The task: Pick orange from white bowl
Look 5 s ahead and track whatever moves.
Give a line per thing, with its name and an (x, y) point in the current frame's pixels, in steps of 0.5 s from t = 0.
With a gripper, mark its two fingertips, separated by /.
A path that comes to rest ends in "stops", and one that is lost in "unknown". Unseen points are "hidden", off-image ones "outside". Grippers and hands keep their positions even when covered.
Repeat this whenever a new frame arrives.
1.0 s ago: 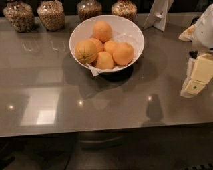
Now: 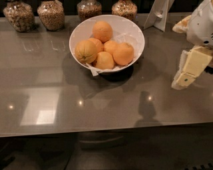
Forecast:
robot gripper: (175, 87)/(174, 29) (157, 73)/(160, 17) (141, 61)/(144, 11) (130, 54)/(132, 12) (129, 52)/(130, 19) (127, 50)/(128, 25) (124, 52)/(126, 33) (123, 58)/(125, 35) (122, 60)/(124, 37) (121, 62)/(123, 40) (120, 63)/(123, 42)

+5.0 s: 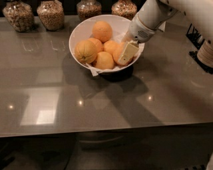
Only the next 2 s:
orange: (123, 54) (123, 54) (123, 53) (122, 51) (120, 45)
robot gripper: (120, 63)/(123, 42) (120, 64)/(123, 43) (120, 64)/(123, 44) (119, 62)/(122, 42) (116, 57)/(120, 35)

